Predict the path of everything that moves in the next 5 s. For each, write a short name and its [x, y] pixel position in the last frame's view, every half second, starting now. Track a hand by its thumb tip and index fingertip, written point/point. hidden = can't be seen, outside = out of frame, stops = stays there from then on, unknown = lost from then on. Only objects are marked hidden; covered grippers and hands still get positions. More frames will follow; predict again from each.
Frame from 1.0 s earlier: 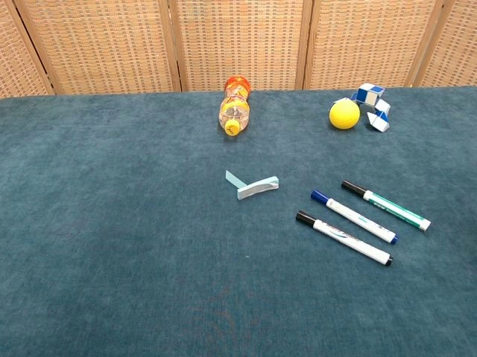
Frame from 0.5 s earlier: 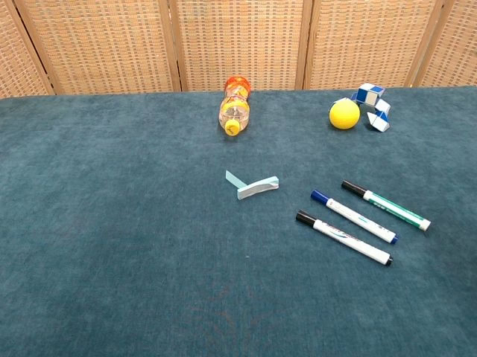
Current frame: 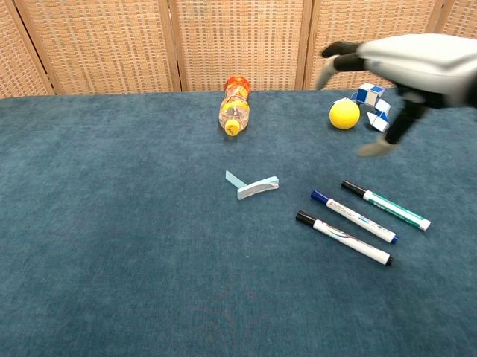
light blue sticky note pad: [258, 187] [258, 187] [258, 187] [258, 187] [258, 187] [259, 186] [257, 179] [251, 155] [252, 142] [253, 144] [247, 149]
single light blue sticky note strip: [236, 181] [236, 181] [236, 181] [236, 181] [236, 181] [237, 181] [234, 174] [223, 150] [224, 136] [226, 138] [219, 144]
left robot hand: outside outside outside outside outside outside outside outside [90, 129]/[113, 77] [137, 150]/[165, 78] [181, 161]/[197, 122]
right robot hand: [359, 153]/[319, 87] [279, 170]/[260, 137] [265, 179]/[251, 157] [263, 187]/[253, 170] [262, 190]/[256, 178] [264, 188]/[261, 181] [262, 180]/[259, 174] [254, 155]/[251, 150] [256, 142]/[253, 136] [258, 144]/[255, 138] [252, 148]/[249, 142]

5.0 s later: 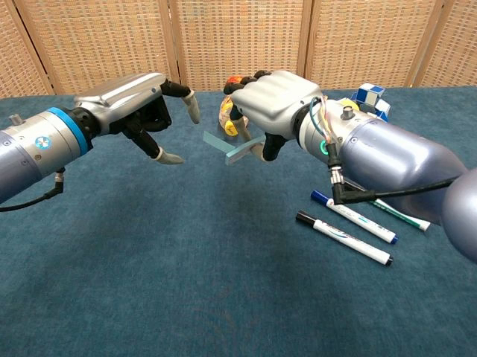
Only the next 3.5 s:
light blue sticky note pad: [247, 149] [249, 149] [249, 147] [251, 145] [256, 143] [268, 139] [265, 146] [261, 179]
single light blue sticky note strip: [219, 144] [222, 145] [223, 141] [227, 139] [226, 136] [203, 132] [112, 129] [136, 173]
left robot hand: [181, 161]/[197, 122] [203, 143]/[214, 128] [215, 141]/[222, 134] [223, 142]/[226, 135] [223, 138]/[224, 133] [200, 135]/[203, 130] [113, 139]/[114, 120] [69, 133]/[91, 51]
right robot hand: [252, 148]/[249, 142] [254, 149]/[251, 143] [254, 147]/[251, 141] [257, 145]/[254, 139] [262, 142]/[259, 137] [273, 138]/[270, 133] [272, 147]/[268, 138] [291, 132]/[259, 55]

